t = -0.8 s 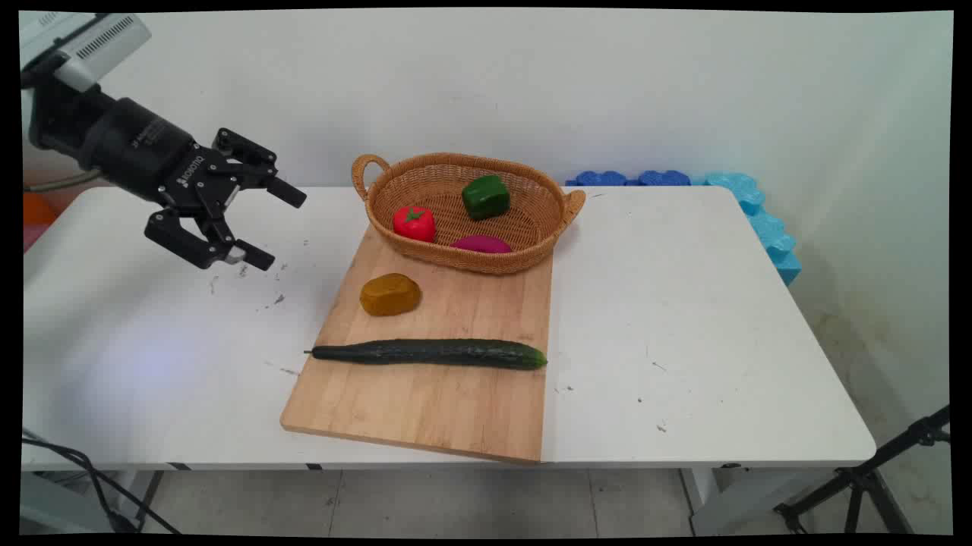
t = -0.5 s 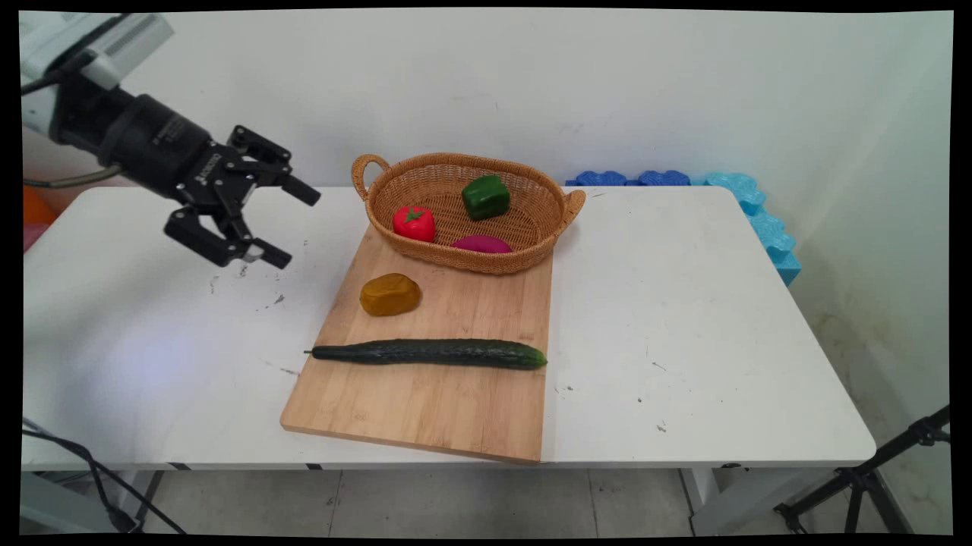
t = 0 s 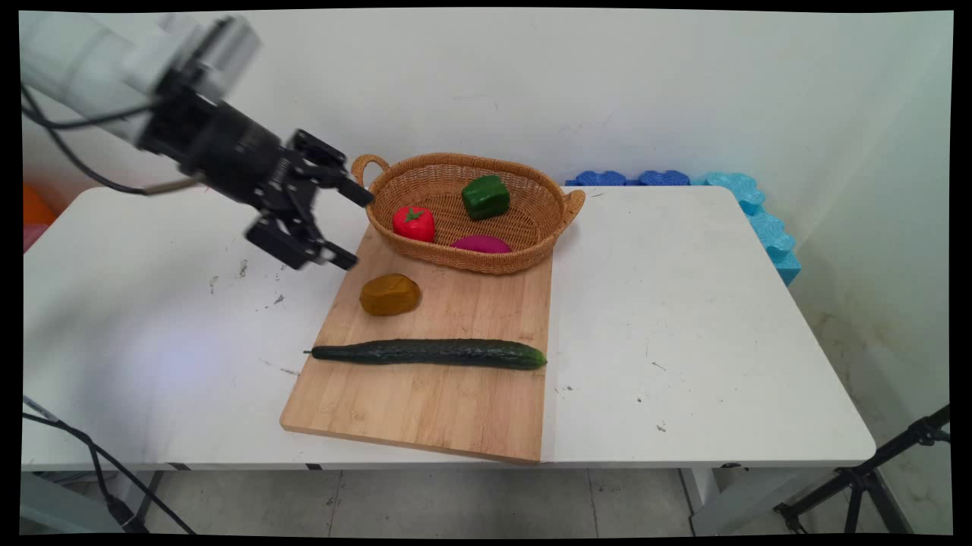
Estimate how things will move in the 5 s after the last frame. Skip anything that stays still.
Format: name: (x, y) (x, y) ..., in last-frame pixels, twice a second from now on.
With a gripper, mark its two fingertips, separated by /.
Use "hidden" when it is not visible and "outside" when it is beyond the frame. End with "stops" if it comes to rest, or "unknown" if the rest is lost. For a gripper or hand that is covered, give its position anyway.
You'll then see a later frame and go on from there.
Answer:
green cucumber: (430, 353) (430, 353) (430, 353) (430, 352) (430, 347) (431, 334) (429, 249) (441, 153) (449, 121) (445, 138) (446, 165)
robot gripper: (371, 202)/(355, 261) (402, 247)/(393, 305) (427, 286)/(420, 343) (433, 306)/(419, 360) (437, 322)/(428, 356) (439, 325)/(435, 344) (437, 241)/(433, 260) (449, 146)/(446, 165) (457, 115)/(456, 134) (454, 132)/(454, 150) (453, 159)/(455, 177)

